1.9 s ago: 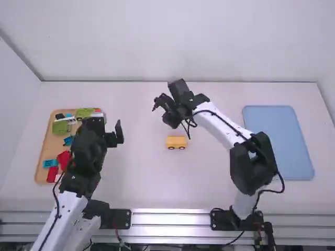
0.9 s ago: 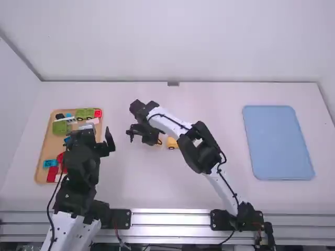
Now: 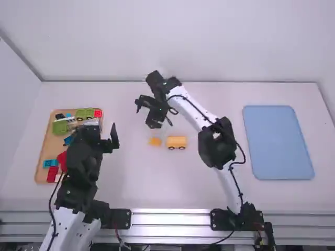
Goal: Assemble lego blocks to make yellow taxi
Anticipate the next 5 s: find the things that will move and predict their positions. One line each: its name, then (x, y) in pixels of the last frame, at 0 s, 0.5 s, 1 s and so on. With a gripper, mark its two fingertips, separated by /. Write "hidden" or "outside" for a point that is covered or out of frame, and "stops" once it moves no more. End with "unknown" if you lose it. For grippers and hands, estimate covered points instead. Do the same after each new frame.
robot's left gripper: (88, 123)/(115, 124) (127, 103)/(145, 116) (154, 121)/(155, 140) (155, 133)/(154, 148) (152, 131)/(153, 147) (153, 137)/(154, 151) (154, 139)/(154, 147) (155, 138)/(155, 150) (157, 139)/(157, 148) (157, 141)/(157, 147) (155, 134)/(155, 140)
robot's right gripper: (152, 125)/(158, 108) (176, 111)/(187, 94) (190, 126)/(204, 110) (192, 128)/(208, 114) (189, 127)/(204, 112) (189, 127)/(204, 112) (189, 127)/(204, 112) (189, 128)/(204, 114) (189, 128)/(204, 114) (189, 128)/(204, 114) (193, 139)/(205, 121)

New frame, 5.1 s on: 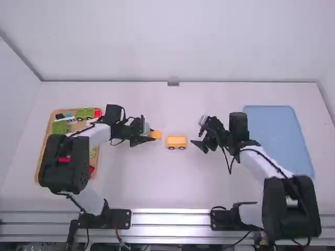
small yellow brick: (155, 135) (166, 140) (166, 135) (167, 136) (168, 137) (171, 138) (175, 140) stops
robot's left gripper: (155, 133)/(155, 139) (166, 137)/(165, 144) (166, 133)/(167, 139) (167, 134)/(167, 140) (167, 134)/(167, 140) (174, 136)/(174, 142) (175, 138)/(175, 143) stops
robot's right gripper: (191, 141)/(200, 122) (181, 150)/(183, 131) (180, 149)/(181, 130) (176, 151)/(176, 133) (178, 147)/(178, 135) (178, 148)/(178, 137) stops

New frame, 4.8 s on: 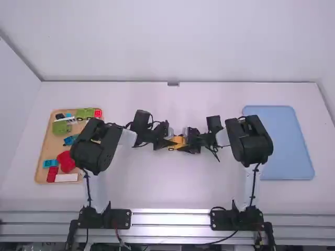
small yellow brick: (177, 140) (177, 140) (178, 140) (178, 140) (177, 141) (177, 141) (175, 140) (181, 135) (214, 121) (260, 117) hidden
yellow wheeled car body: (176, 143) (176, 143) (177, 143) (177, 143) (176, 144) (175, 144) (174, 144) (180, 138) (214, 124) (260, 121) (262, 130)
robot's left gripper: (177, 138)/(177, 144) (177, 138)/(177, 144) (178, 139)/(178, 145) (178, 138)/(178, 144) (178, 139)/(178, 146) (176, 139)/(177, 147) (166, 134)/(166, 147) (138, 119)/(148, 133) (117, 123)/(136, 124) (112, 122)/(131, 121) (113, 122)/(132, 121)
robot's right gripper: (177, 148)/(178, 138) (177, 148)/(178, 138) (178, 148)/(178, 137) (178, 148)/(178, 137) (177, 148)/(177, 138) (177, 149)/(177, 138) (176, 149)/(176, 138) (180, 144)/(182, 134) (213, 130)/(220, 122) (267, 123)/(279, 121) (267, 138)/(279, 139)

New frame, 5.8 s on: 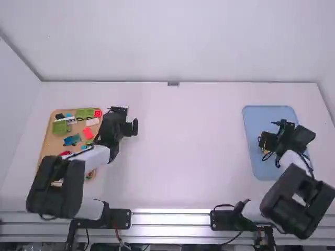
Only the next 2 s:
robot's left gripper: (116, 116)/(136, 119) (107, 98)/(132, 106) (100, 125)/(118, 127) (108, 152)/(117, 153) (107, 145)/(110, 145)
robot's right gripper: (262, 134)/(285, 138) (250, 118)/(277, 116) (240, 125)/(259, 124) (232, 144)/(242, 144) (236, 146)/(239, 146)

